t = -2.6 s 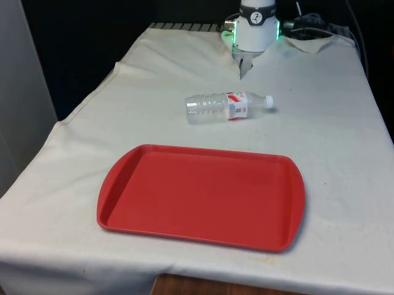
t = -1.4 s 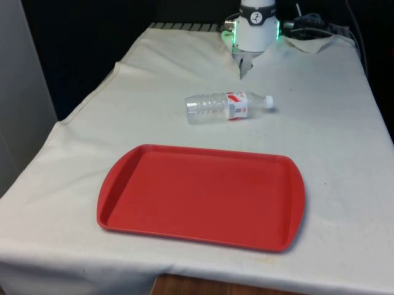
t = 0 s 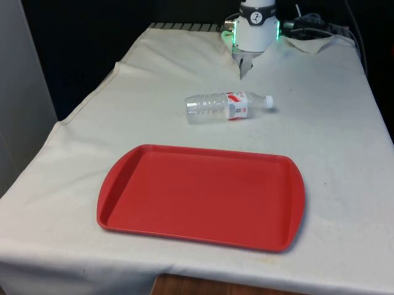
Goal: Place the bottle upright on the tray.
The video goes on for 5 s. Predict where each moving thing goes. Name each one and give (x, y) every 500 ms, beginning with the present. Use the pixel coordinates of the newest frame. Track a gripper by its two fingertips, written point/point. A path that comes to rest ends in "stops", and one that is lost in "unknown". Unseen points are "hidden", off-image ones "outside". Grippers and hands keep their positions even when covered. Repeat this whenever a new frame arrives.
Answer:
black two-finger gripper: outside (244, 2)/(234, 0) (244, 3)/(235, 0) (246, 5)/(235, 0) (248, 6)/(237, 0) (251, 7)/(239, 0) (252, 8)/(240, 0) (254, 9)/(242, 0) (256, 13)/(244, 2) (258, 21)/(245, 8) (259, 27)/(246, 14)

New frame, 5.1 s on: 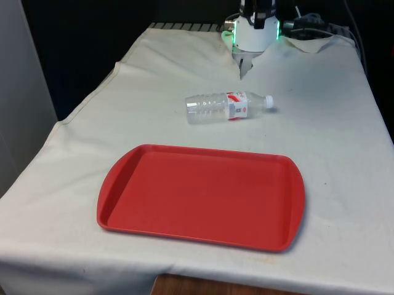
black two-finger gripper: (259, 28)/(246, 15) (259, 45)/(245, 31) (257, 55)/(245, 40) (256, 65)/(244, 49) (255, 77)/(244, 61) (254, 89)/(243, 72) (254, 91)/(244, 74) (253, 92)/(243, 75) (251, 93)/(242, 75) stops

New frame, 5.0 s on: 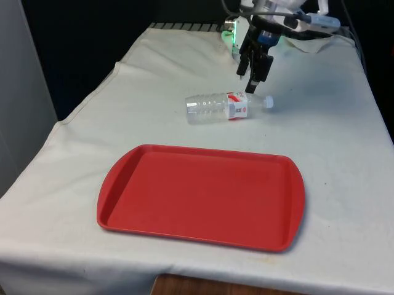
black two-finger gripper: (249, 92)/(240, 74) (250, 91)/(241, 73) (248, 93)/(239, 75) (246, 98)/(237, 80) (242, 101)/(234, 84) (237, 103)/(230, 86) (236, 107)/(228, 89) (235, 110)/(227, 92) (235, 113)/(228, 94) (230, 112)/(226, 96) (227, 107)/(226, 94)

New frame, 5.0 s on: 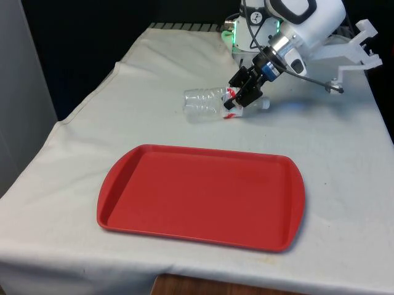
clear plastic water bottle: (223, 103) (217, 97) (211, 93) (206, 91) (202, 86) (195, 79) (190, 73) (188, 69) (187, 69) (189, 74) (191, 80)
black two-finger gripper: (227, 107)/(226, 94) (221, 101)/(220, 89) (214, 96)/(214, 84) (210, 94)/(210, 82) (205, 89)/(206, 78) (198, 82)/(201, 72) (194, 77)/(198, 67) (191, 72)/(197, 63) (189, 72)/(197, 62) (191, 76)/(200, 67) (192, 82)/(203, 73)

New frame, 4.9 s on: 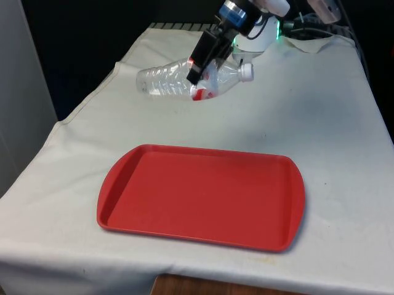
clear plastic water bottle: (191, 79) (194, 85) (196, 92) (201, 99) (206, 106) (211, 112) (214, 115) stops
black two-finger gripper: (191, 81)/(203, 71) (193, 87)/(206, 77) (193, 93)/(209, 83) (197, 99)/(215, 90) (201, 106)/(220, 98) (205, 113)/(226, 105) (208, 116)/(229, 110) (209, 118)/(232, 114) (208, 117)/(232, 114) (206, 117)/(231, 115) (204, 118)/(230, 118)

